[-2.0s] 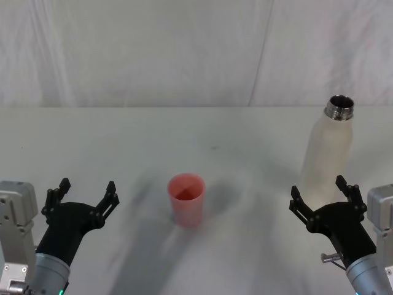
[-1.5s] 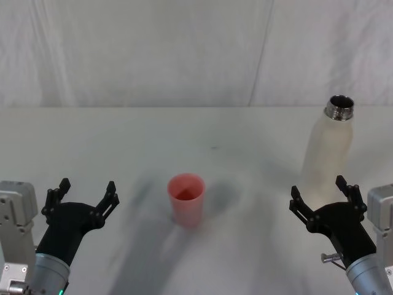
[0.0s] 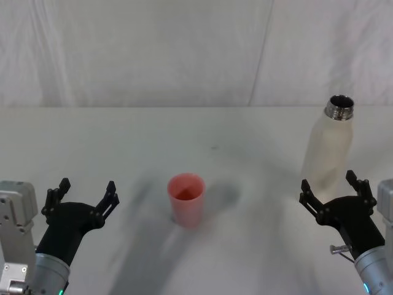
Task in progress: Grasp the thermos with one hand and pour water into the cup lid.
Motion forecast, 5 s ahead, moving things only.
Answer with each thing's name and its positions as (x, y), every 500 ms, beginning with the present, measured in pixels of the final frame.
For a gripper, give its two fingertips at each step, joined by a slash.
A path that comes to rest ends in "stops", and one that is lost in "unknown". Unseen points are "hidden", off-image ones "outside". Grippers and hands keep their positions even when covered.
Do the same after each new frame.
white thermos bottle: (327, 154) (327, 154) (327, 154) (326, 153) (325, 153) (324, 152) (324, 151) (321, 143) (313, 128) (299, 116) (281, 122)
robot's right gripper: (305, 180)/(348, 173) (307, 169)/(349, 162) (312, 165)/(352, 160) (308, 161)/(347, 157) (304, 155)/(342, 151) (301, 151)/(339, 146) (302, 152)/(338, 147) (302, 150)/(337, 144) (291, 130)/(327, 118) (280, 124)/(314, 99) (261, 139)/(287, 107)

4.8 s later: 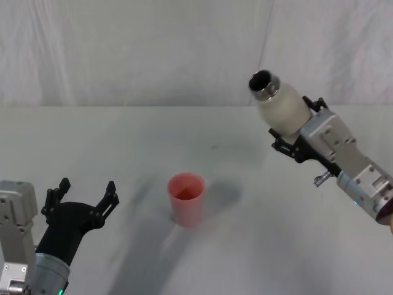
white thermos bottle: (290, 116) (267, 131) (255, 144) (249, 155) (247, 157) (249, 152) (250, 149) stops
robot's right gripper: (270, 130)/(301, 102) (249, 149)/(270, 115) (241, 162)/(255, 128) (238, 172)/(248, 137) (238, 174)/(244, 140) (240, 168)/(246, 134) (241, 165)/(245, 132) (240, 165)/(244, 131) stops

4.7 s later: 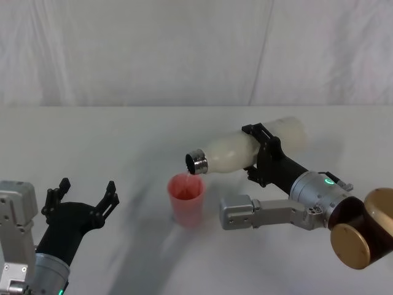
white thermos bottle: (248, 147) (249, 146) (249, 145) (250, 145) (250, 145) (250, 143) (250, 141) (258, 136) (276, 130) (301, 129) (316, 131)
robot's right gripper: (240, 163)/(244, 129) (241, 162)/(244, 129) (242, 162)/(245, 129) (243, 162)/(246, 129) (242, 160)/(248, 127) (238, 158)/(251, 123) (237, 157)/(252, 122) (243, 153)/(260, 120) (259, 142)/(285, 112) (281, 137)/(315, 114) (296, 135)/(332, 121)

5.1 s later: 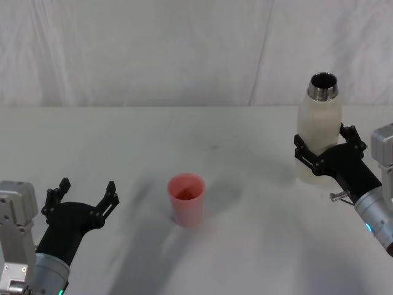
white thermos bottle: (318, 131) (317, 140) (313, 147) stops
robot's right gripper: (297, 136)/(333, 123) (296, 142)/(331, 132) (293, 150)/(327, 141) (292, 151)/(326, 142) (292, 150)/(326, 142) (292, 151)/(326, 143) (292, 151)/(326, 143) (292, 152)/(327, 143) (293, 152)/(328, 144) (294, 153)/(331, 144) (298, 156)/(334, 148)

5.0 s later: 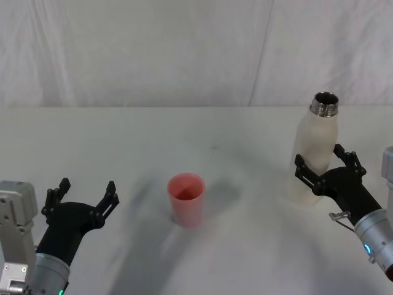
robot's right gripper: (298, 156)/(334, 148) (302, 161)/(339, 152) (286, 180)/(324, 168) (262, 199)/(298, 185) (253, 205)/(288, 190) (256, 206)/(291, 192) stops

